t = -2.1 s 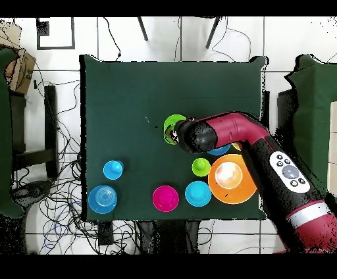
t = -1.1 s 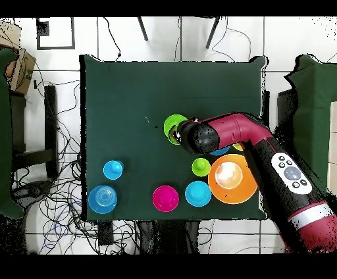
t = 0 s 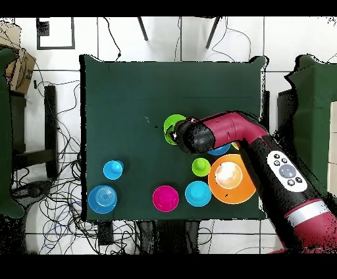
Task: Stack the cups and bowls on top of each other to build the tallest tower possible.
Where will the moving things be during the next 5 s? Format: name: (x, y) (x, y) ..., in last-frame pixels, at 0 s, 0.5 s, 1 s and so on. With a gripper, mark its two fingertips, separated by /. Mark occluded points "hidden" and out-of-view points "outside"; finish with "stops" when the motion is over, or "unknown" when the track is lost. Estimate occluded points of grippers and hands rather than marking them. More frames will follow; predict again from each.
gripper: (181, 127)/(181, 127) (177, 130)/(185, 123) (176, 130)/(184, 123) (169, 129)/(177, 122) (155, 129)/(162, 122) (146, 127)/(152, 119) (133, 129)/(139, 120) (131, 132)/(136, 124) (141, 126)/(148, 120) (145, 119)/(153, 114) (134, 119)/(142, 114)

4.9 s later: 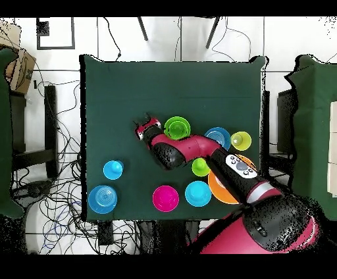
gripper: (135, 119)/(143, 114) (125, 122)/(133, 117) (120, 131)/(128, 125) (128, 151)/(136, 144) (141, 145)/(148, 138) (156, 135)/(164, 128) (168, 133)/(177, 127) (172, 135)/(180, 130) (170, 135)/(179, 129) (177, 137)/(186, 131) (181, 136)/(189, 130)

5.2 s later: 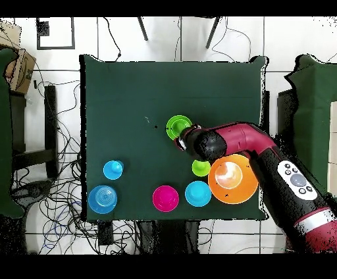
gripper: (180, 136)/(188, 130) (178, 137)/(185, 130) (177, 135)/(184, 128) (191, 134)/(198, 127) (204, 132)/(211, 124) (207, 126)/(214, 118) (200, 120)/(207, 112) (200, 119)/(207, 112) (201, 121)/(208, 114) (200, 124)/(207, 116) (203, 126)/(209, 118)

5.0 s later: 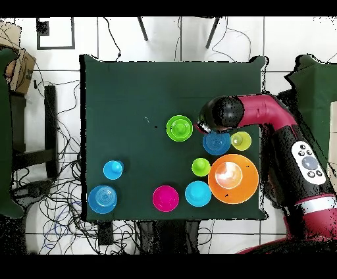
translucent blue bowl: (217, 141) (217, 141) (217, 141) (217, 141) (217, 141) (217, 141) (216, 140) (215, 138) (214, 135) (213, 133) (212, 132)
gripper: (203, 126)/(209, 118) (215, 124)/(221, 116) (222, 125)/(229, 117) (218, 124)/(224, 117) (219, 127)/(226, 119) (218, 128)/(225, 122) (215, 129)/(221, 122) (215, 128)/(220, 122) (221, 124)/(221, 124) stops

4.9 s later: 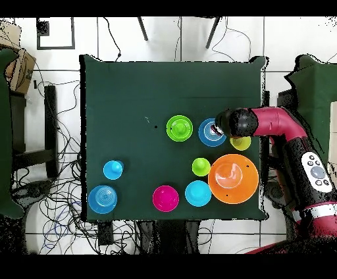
translucent blue bowl: (212, 132) (211, 132) (208, 133) (207, 136) (208, 139) (203, 143) (200, 145) (198, 145) (198, 146) (193, 147) (180, 144)
gripper: (220, 121)/(220, 121) (220, 122)/(220, 122) (218, 124)/(218, 124) (218, 128)/(218, 128) (218, 131)/(218, 131) (214, 136)/(214, 136) (211, 139)/(211, 139) (210, 138)/(210, 138) (210, 139)/(210, 139) (210, 139)/(210, 139) (200, 135)/(200, 135)

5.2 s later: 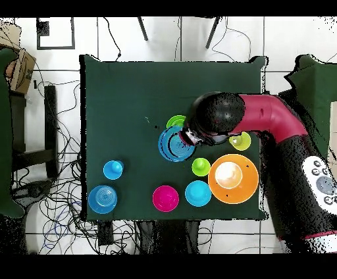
translucent blue bowl: (176, 144) (160, 140) (162, 141) (167, 145) (170, 145) (170, 147) (165, 148) (162, 147) (165, 142) (170, 129) (171, 121)
gripper: (194, 135)/(194, 135) (177, 133)/(177, 133) (180, 136)/(180, 136) (184, 140)/(184, 140) (186, 140)/(186, 140) (186, 142)/(186, 142) (181, 144)/(181, 144) (178, 145)/(178, 145) (181, 137)/(181, 137) (185, 120)/(185, 120) (187, 112)/(187, 112)

